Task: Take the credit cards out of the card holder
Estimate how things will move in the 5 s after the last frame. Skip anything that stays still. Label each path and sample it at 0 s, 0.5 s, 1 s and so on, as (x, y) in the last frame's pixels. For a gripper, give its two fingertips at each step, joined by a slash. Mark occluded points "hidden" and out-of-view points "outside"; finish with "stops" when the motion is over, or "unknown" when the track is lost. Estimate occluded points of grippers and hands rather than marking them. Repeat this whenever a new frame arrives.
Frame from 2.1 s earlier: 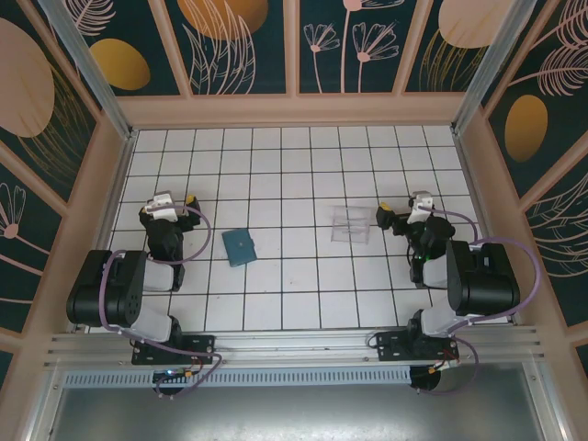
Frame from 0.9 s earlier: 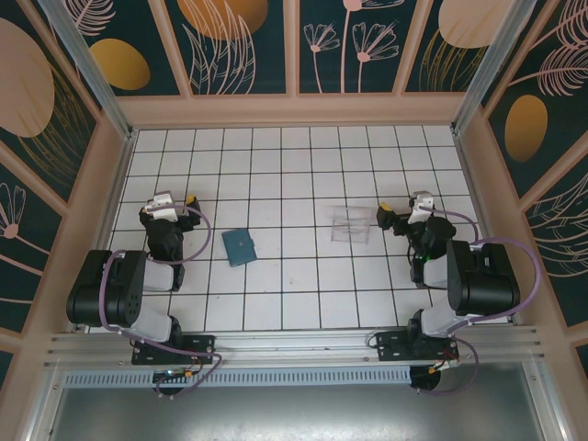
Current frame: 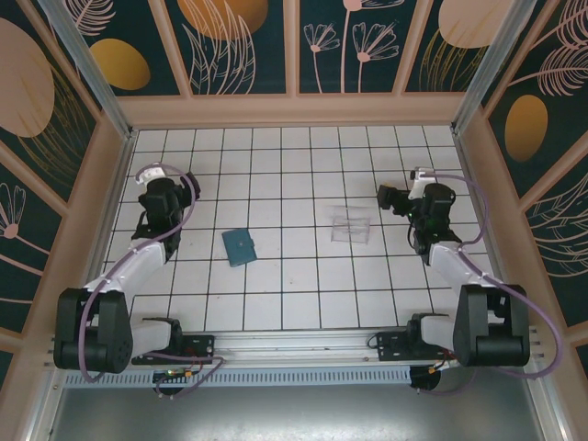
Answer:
clear plastic card stand: (351, 224) (351, 224) (351, 224) (351, 224) (340, 215) (326, 203) (303, 192) stops
robot's left gripper: (156, 190)/(184, 177) (170, 182)/(201, 172) (177, 200)/(207, 192) (174, 198)/(204, 190) (174, 198)/(204, 190) (175, 199)/(205, 192) (175, 201)/(205, 193) (178, 202)/(207, 195) (196, 213)/(222, 208) (213, 234)/(243, 229) (224, 248)/(253, 241)
robot's right gripper: (385, 186)/(413, 188) (375, 207)/(395, 212) (370, 223)/(379, 225) (366, 223)/(372, 224) (366, 225)/(368, 225) (344, 204)/(345, 204) (319, 189)/(319, 189) (317, 194)/(320, 194) (315, 191)/(320, 191) (325, 187)/(330, 187) (335, 193)/(340, 193)

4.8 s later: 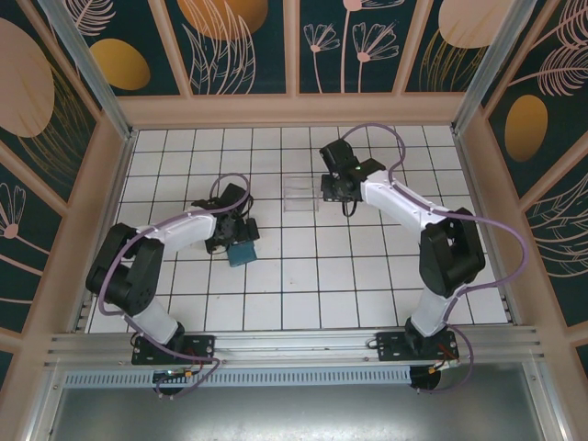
blue card holder: (239, 247) (245, 248) (258, 252) (272, 257) (282, 260) (282, 260) (282, 260) (281, 260) (278, 260) (274, 260) (271, 261)
robot's left gripper: (220, 243)/(250, 235) (234, 248)/(258, 243) (266, 252)/(289, 253) (269, 253)/(297, 257) (251, 242)/(279, 240) (228, 243)/(251, 235) (229, 242)/(251, 236) (235, 245)/(253, 239) (238, 246)/(255, 241) (246, 244)/(260, 241) (257, 254)/(266, 252)
robot's right gripper: (333, 192)/(337, 192) (340, 193)/(345, 193) (342, 194)/(347, 194) (340, 198)/(349, 198) (318, 216)/(328, 211) (291, 248)/(297, 240) (283, 261)/(289, 250) (285, 262)/(289, 253) (284, 257)/(286, 253) (280, 256)/(281, 254) (277, 259)/(278, 258)

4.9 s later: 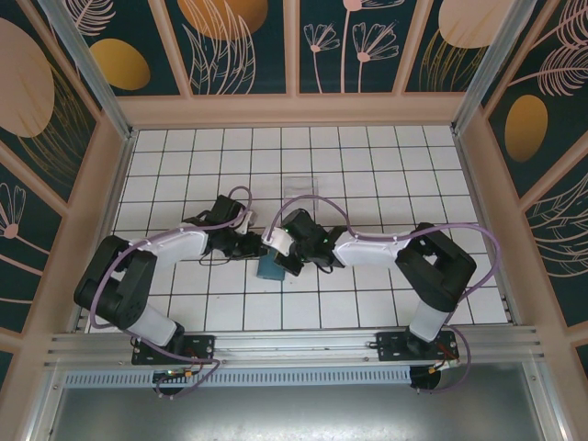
robot's left gripper: (257, 253)/(267, 251) (255, 255)/(265, 253) (248, 246)/(259, 244) (228, 234)/(241, 232) (220, 233)/(233, 231) (220, 233)/(234, 230) (221, 233)/(235, 231) (227, 230)/(240, 228) (251, 247)/(264, 245) (254, 247)/(271, 244) (254, 250)/(272, 246)
robot's right gripper: (277, 258)/(278, 257) (274, 254)/(276, 250) (277, 243)/(289, 235) (272, 244)/(287, 243) (272, 249)/(290, 250) (272, 255)/(289, 256) (276, 255)/(288, 256) (283, 255)/(286, 255) (282, 250)/(283, 250) (279, 246)/(279, 246) (280, 245)/(280, 245)

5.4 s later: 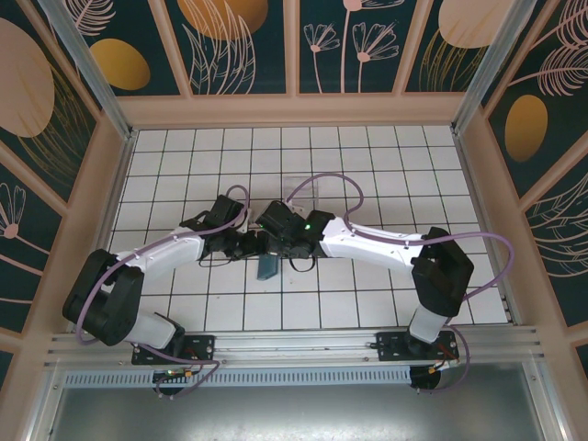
blue card holder: (268, 259) (271, 259) (275, 258) (280, 259) (287, 260) (294, 261) (297, 261) (296, 261) (295, 262) stops
robot's left gripper: (255, 253)/(274, 248) (253, 254)/(272, 250) (245, 252)/(264, 249) (247, 252)/(258, 250) (258, 252)/(259, 252) (269, 246)/(270, 246) (276, 242)/(286, 239) (280, 249)/(296, 248) (272, 249)/(291, 248) (264, 262)/(279, 262) (263, 268)/(278, 269)
robot's right gripper: (280, 245)/(281, 245) (280, 243)/(280, 243) (290, 240)/(290, 240) (307, 247)/(307, 247) (320, 255)/(322, 256) (322, 246)/(338, 250) (317, 246)/(334, 252) (315, 259)/(330, 264) (297, 256)/(315, 261) (289, 254)/(308, 259) (286, 251)/(305, 257)

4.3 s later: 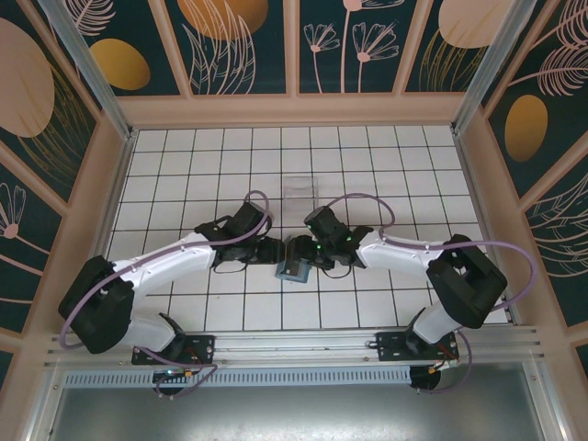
robot's left gripper: (268, 255)/(282, 254) (264, 267)/(281, 268) (258, 262)/(272, 263) (256, 259)/(261, 259) (264, 269)/(265, 269) (250, 270)/(263, 266) (244, 265)/(259, 264) (247, 267)/(260, 268) (255, 274)/(268, 273) (255, 277)/(269, 277) (254, 261)/(268, 260)
robot's right gripper: (290, 255)/(308, 260) (286, 251)/(305, 257) (291, 251)/(312, 256) (300, 259)/(319, 262) (315, 256)/(321, 257) (322, 250)/(326, 251) (318, 249)/(325, 250) (307, 246)/(321, 248) (283, 258)/(297, 259) (296, 261)/(309, 262) (299, 263)/(309, 263)

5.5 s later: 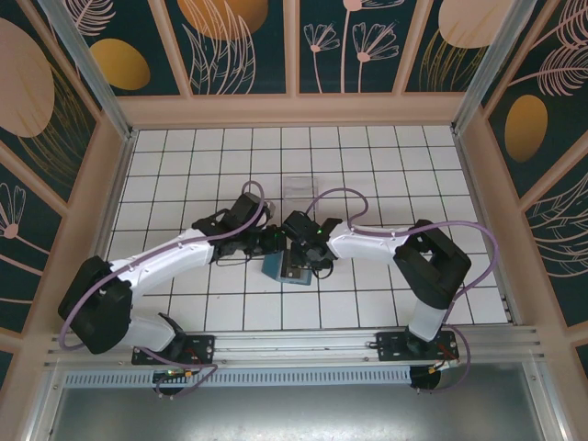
robot's left gripper: (279, 244)/(285, 244) (272, 263)/(277, 261) (275, 264)/(281, 262) (278, 267)/(283, 264) (281, 266)/(285, 264) stops

